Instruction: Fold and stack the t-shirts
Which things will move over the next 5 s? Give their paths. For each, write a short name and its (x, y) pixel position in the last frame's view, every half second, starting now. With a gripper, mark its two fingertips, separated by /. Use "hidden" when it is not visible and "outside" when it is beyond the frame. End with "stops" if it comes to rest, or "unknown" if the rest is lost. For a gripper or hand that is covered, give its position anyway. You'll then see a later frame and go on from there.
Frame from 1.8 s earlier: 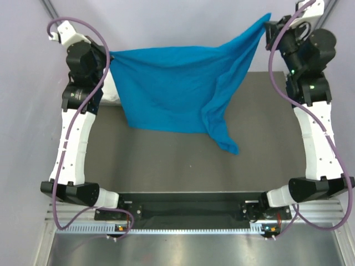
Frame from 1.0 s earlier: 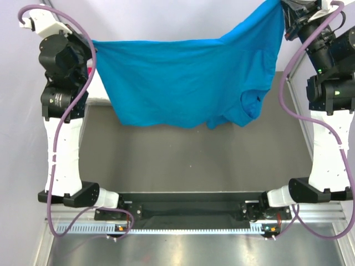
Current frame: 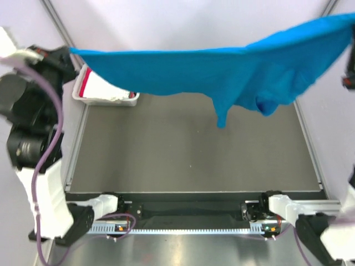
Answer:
blue t-shirt: (230, 70) (213, 123) (196, 145) (195, 138) (197, 127) stops
robot's left gripper: (65, 46)/(65, 46) (60, 53)/(60, 53) (115, 92)/(115, 92) (134, 88)/(134, 88) (136, 80)/(136, 80) (137, 81)/(137, 81) (137, 80)/(137, 80) (143, 77)/(143, 77) stops
robot's right gripper: outside outside (261, 78)/(261, 78) (241, 73)/(241, 73) (239, 62)/(239, 62) (244, 68)/(244, 68) (245, 71)/(245, 71) (243, 70)/(243, 70) (243, 68)/(243, 68) (241, 78)/(241, 78) (245, 74)/(245, 74)

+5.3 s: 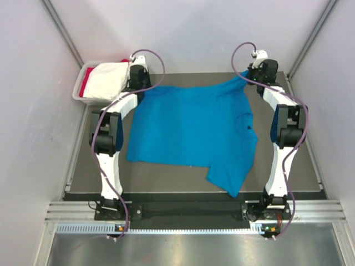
blue t-shirt: (197, 129) (202, 128) (202, 127) (215, 111) (232, 104) (245, 125) (240, 143) (221, 143) (216, 135) (216, 129) (216, 127)
robot's left gripper: (147, 79)/(147, 79) (155, 81)/(155, 81) (146, 78)/(146, 78) (142, 72)/(142, 72) (114, 61)/(114, 61) (100, 66)/(100, 66) (115, 68)/(115, 68) (146, 85)/(146, 85) (155, 85)/(155, 85) (153, 81)/(153, 81) (154, 80)/(154, 80)
robot's right gripper: (247, 75)/(247, 75) (256, 68)/(256, 68) (244, 72)/(244, 72) (260, 62)/(260, 62) (332, 37)/(332, 37) outside outside (280, 68)/(280, 68) (259, 80)/(259, 80) (259, 64)/(259, 64) (257, 71)/(257, 71)

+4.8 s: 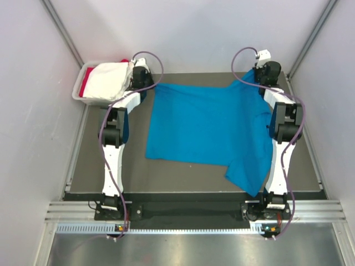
robot's right gripper: (257, 71)/(257, 71) (261, 70)/(261, 70) (269, 69)/(269, 69) (267, 67)/(267, 67) (265, 70)/(265, 70) (264, 70)/(264, 70) (264, 71)/(264, 71) (263, 74)/(263, 74) (264, 73)/(264, 73) stops

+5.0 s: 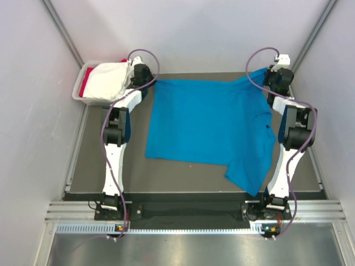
blue t-shirt: (217, 125) (217, 126) (217, 127) (217, 127) (217, 130) (217, 133) (217, 135) stops
robot's left gripper: (153, 77)/(153, 77) (153, 78)/(153, 78) (156, 82)/(156, 82) (153, 84)/(153, 84) (152, 92)/(152, 92) (151, 99)/(151, 99) (150, 103)/(150, 103) (150, 105)/(150, 105) (150, 107)/(150, 107) (150, 110)/(150, 110) (150, 111)/(150, 111)
robot's right gripper: (267, 72)/(267, 72) (266, 72)/(266, 72) (267, 77)/(267, 77) (270, 79)/(270, 79) (272, 91)/(272, 91) (269, 99)/(269, 99) (270, 102)/(270, 102) (270, 105)/(270, 105) (271, 106)/(271, 106) stops

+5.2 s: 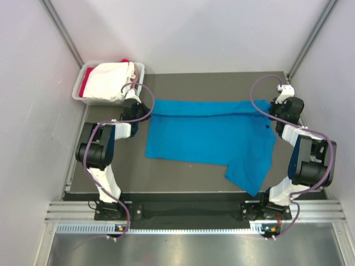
robot's left gripper: (150, 110)/(150, 110) (148, 111)/(152, 110) (145, 103)/(151, 102) (156, 106)/(165, 104) (159, 117)/(173, 114) (157, 119)/(171, 115) (157, 120)/(171, 116) stops
robot's right gripper: (270, 109)/(270, 109) (270, 111)/(270, 111) (261, 112)/(278, 112) (256, 93)/(274, 97) (236, 103)/(251, 105) (237, 110)/(246, 111) (242, 111)/(243, 111) (240, 111)/(245, 111) (240, 110)/(245, 111) (240, 111)/(245, 111) (242, 112)/(242, 112)

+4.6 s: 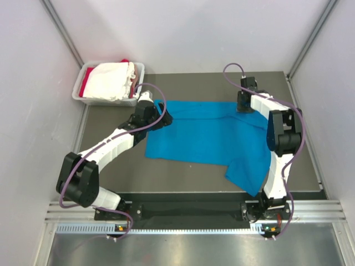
robot's left gripper: (159, 122)/(172, 118) (159, 122)/(172, 118) (160, 123)/(174, 119) (160, 124)/(173, 120) (161, 124)/(174, 120) (161, 124)/(174, 120) (161, 125)/(174, 121) (161, 126)/(174, 122) (162, 127)/(175, 123) (163, 130)/(176, 127) (165, 132)/(177, 129)
robot's right gripper: (240, 112)/(245, 112) (242, 112)/(242, 112) (244, 118)/(244, 118) (240, 105)/(246, 105) (239, 107)/(243, 107) (239, 107)/(244, 108) (239, 111)/(243, 112) (241, 112)/(241, 112) (242, 116)/(242, 116) (234, 123)/(235, 123) (230, 122)/(241, 123)

